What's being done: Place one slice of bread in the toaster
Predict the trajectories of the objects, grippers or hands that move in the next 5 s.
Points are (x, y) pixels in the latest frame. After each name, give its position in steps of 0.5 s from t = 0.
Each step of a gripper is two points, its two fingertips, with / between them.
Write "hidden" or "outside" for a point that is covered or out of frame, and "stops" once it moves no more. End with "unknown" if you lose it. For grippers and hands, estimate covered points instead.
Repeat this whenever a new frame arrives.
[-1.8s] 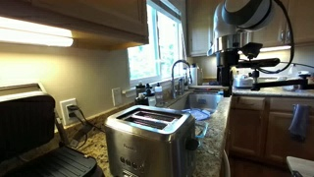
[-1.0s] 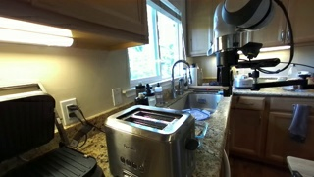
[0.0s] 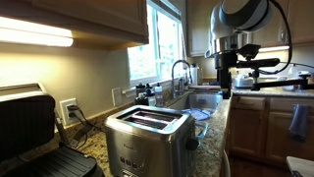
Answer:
gripper: (228, 97)/(226, 99) (226, 104)/(224, 108) (219, 107)/(217, 112) (219, 103)/(218, 107) (219, 100)/(218, 103) (218, 100)/(218, 105) (218, 102)/(218, 107) (215, 109)/(213, 114) (206, 114)/(204, 119) (200, 119)/(198, 124) (197, 123)/(195, 128)

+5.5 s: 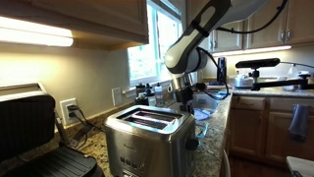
gripper: (194, 124)/(191, 129) (190, 126)/(187, 132) (189, 127)/(187, 132) (189, 129)/(187, 135) (189, 132)/(188, 135) (188, 133)/(188, 134) (187, 131)/(187, 132) (186, 126)/(185, 127) (186, 119)/(186, 119) (187, 113)/(186, 114) (188, 109)/(188, 110)

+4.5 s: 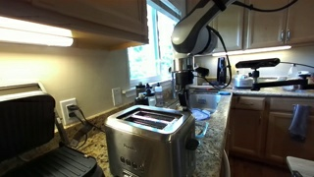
slice of bread: (185, 115) (186, 111) (187, 108) (187, 105) (185, 103) (182, 102) (178, 102) (175, 99) (174, 97) (173, 95) (170, 97)
gripper: (187, 114)/(186, 114) (188, 110)/(188, 110) (188, 106)/(188, 106) (189, 103)/(189, 103) (189, 101)/(188, 101) (185, 100)/(184, 101) (181, 101)/(180, 101) (178, 98)/(177, 99) (177, 94)/(176, 95) (177, 94)/(176, 95) (173, 94)/(172, 95)

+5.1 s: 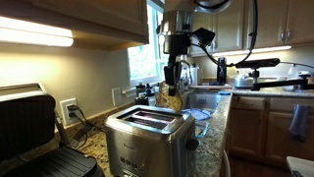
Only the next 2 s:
slice of bread: (170, 97) (165, 98) (160, 100) (156, 102) (154, 103)
gripper: (173, 95)/(172, 96) (167, 95)/(166, 96) (163, 97)/(162, 98) (159, 99)/(157, 100) (156, 101)/(155, 103)

